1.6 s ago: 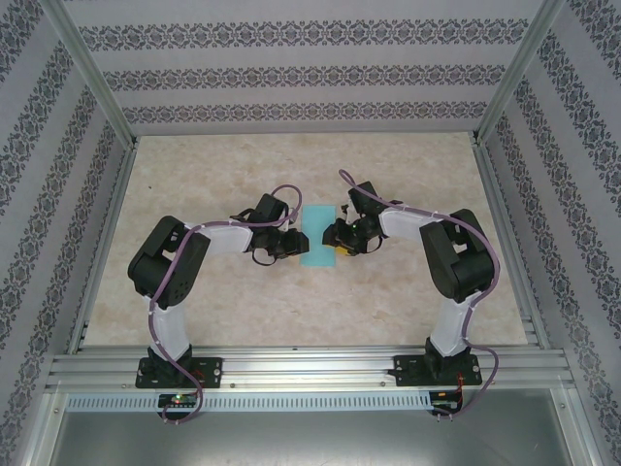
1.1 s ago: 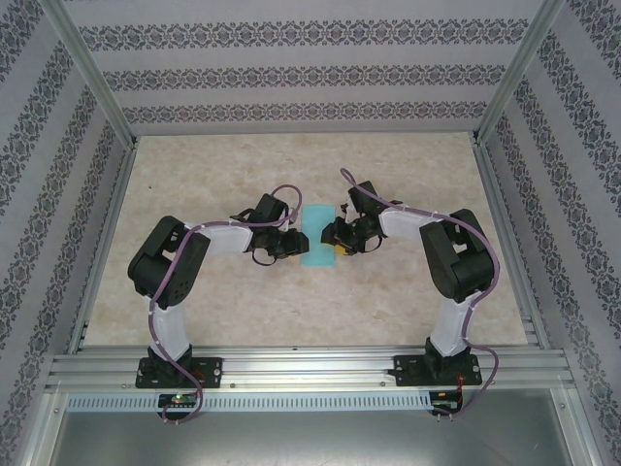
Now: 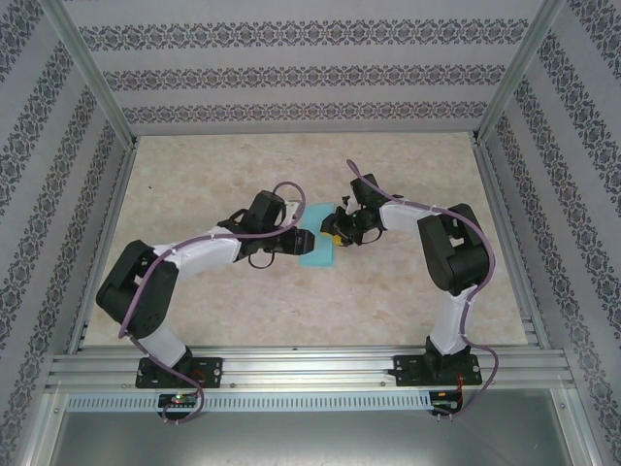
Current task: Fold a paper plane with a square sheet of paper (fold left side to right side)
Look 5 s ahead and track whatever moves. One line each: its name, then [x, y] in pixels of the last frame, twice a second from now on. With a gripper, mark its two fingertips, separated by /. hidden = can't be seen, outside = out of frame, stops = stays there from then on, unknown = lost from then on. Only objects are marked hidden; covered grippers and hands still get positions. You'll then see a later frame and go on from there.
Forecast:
robot's left gripper: [301, 243]/[313, 244] [319, 253]/[334, 262] [321, 255]/[336, 266] [324, 260]/[325, 261] [326, 263]/[326, 263] [321, 255]/[322, 255] [314, 251]/[315, 251] [308, 252]/[309, 252] [302, 248]/[302, 248] [299, 242]/[300, 242] [298, 240]/[299, 240]
robot's right gripper: [320, 234]/[327, 239] [320, 230]/[327, 235] [321, 231]/[327, 236] [321, 231]/[327, 236] [330, 225]/[340, 234] [345, 247]/[348, 249] [329, 259]/[331, 260] [329, 263]/[331, 264] stops

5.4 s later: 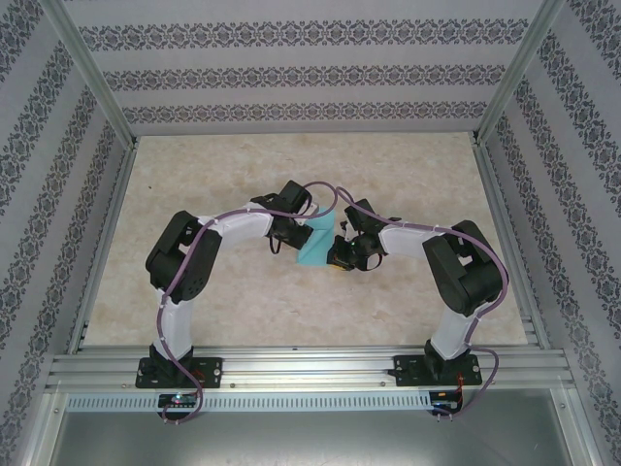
robot's right gripper: [328, 265]/[330, 266] [328, 265]/[330, 266] [328, 265]/[330, 266] [327, 251]/[330, 253] [323, 261]/[326, 263] [323, 261]/[326, 263] [323, 261]/[326, 263] [323, 261]/[326, 263] [323, 261]/[326, 263] [323, 260]/[326, 262] [321, 243]/[324, 245]

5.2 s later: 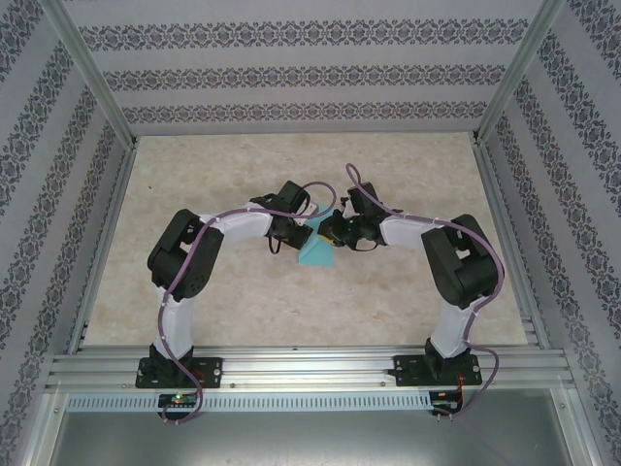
robot's right gripper: [317, 234]/[319, 237] [311, 236]/[314, 238] [314, 240]/[317, 242] [315, 241]/[317, 243] [314, 241]/[317, 243] [313, 238]/[318, 242] [319, 255]/[323, 258] [320, 257]/[323, 259] [320, 257]/[323, 259] [318, 240]/[321, 242] [310, 233]/[314, 236]

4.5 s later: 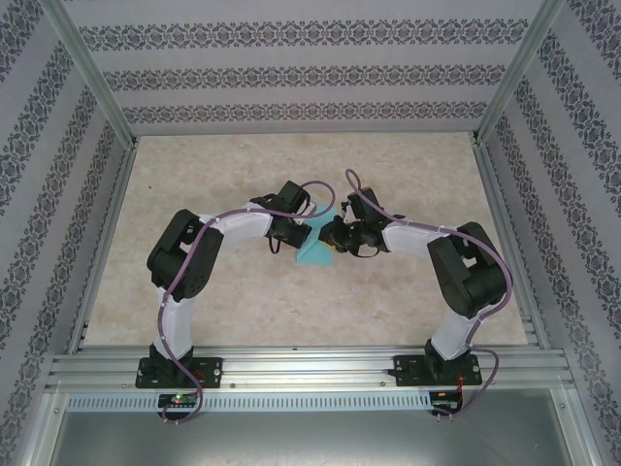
robot's left gripper: [298, 238]/[299, 238] [298, 238]/[298, 238] [298, 238]/[298, 238] [299, 238]/[299, 238] [299, 238]/[300, 238] [293, 231]/[298, 233] [308, 252]/[311, 252] [304, 256]/[308, 256] stops
robot's right gripper: [318, 240]/[321, 243] [310, 233]/[314, 236] [311, 235]/[314, 237] [313, 239]/[317, 242] [315, 241]/[318, 243] [315, 241]/[318, 244] [315, 241]/[318, 244] [315, 241]/[318, 244] [315, 241]/[318, 244] [310, 244]/[311, 246] [309, 248]/[311, 249]

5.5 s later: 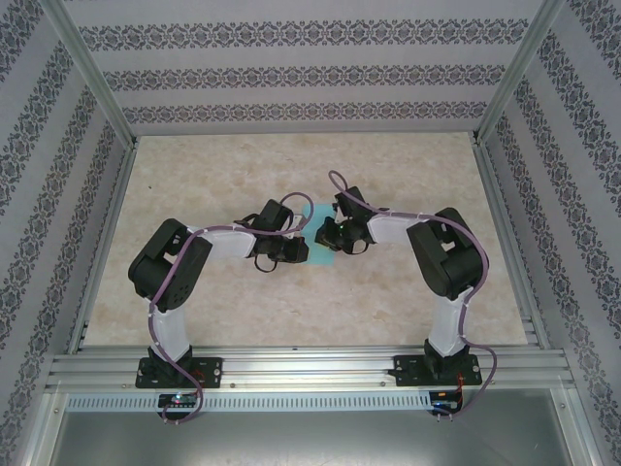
robot's left gripper: [304, 257]/[306, 257] [304, 257]/[306, 257] [304, 257]/[306, 257] [301, 259]/[303, 259] [290, 268]/[292, 268] [300, 256]/[303, 256] stops
robot's right gripper: [317, 242]/[319, 243] [336, 228]/[338, 230] [313, 233]/[315, 235] [314, 240]/[317, 241] [314, 240]/[317, 242] [314, 240]/[316, 242] [313, 240]/[316, 242] [306, 255]/[308, 256] [304, 254]/[305, 255] [307, 251]/[308, 252] [315, 244]/[316, 245]

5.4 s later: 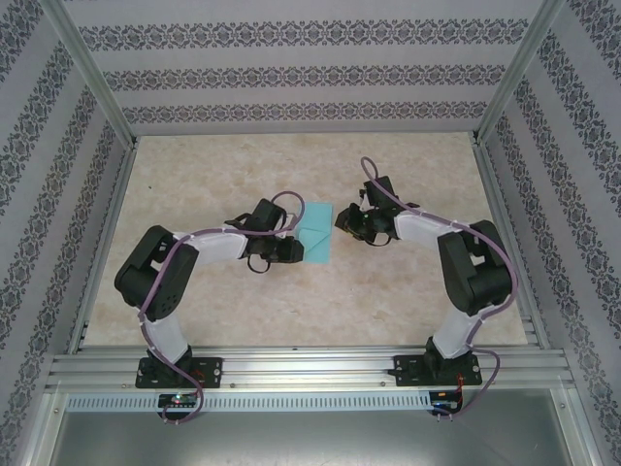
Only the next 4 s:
light blue paper: [313, 232] [313, 232] [313, 232] [313, 231] [312, 227] [313, 210] [307, 190] stops
robot's left gripper: [294, 257]/[301, 256] [288, 235]/[300, 234] [301, 234]/[304, 234] [298, 231]/[298, 231] [286, 231]/[297, 229] [272, 223]/[291, 214] [300, 208]/[304, 200] [302, 205]/[303, 202] [300, 206]/[301, 206]
robot's right gripper: [336, 226]/[341, 230] [332, 236]/[341, 243] [327, 236]/[336, 243] [313, 231]/[321, 238] [313, 231]/[313, 232] [318, 196]/[318, 196] [309, 190]/[309, 190] [312, 186]/[312, 186] [326, 188]/[329, 192]

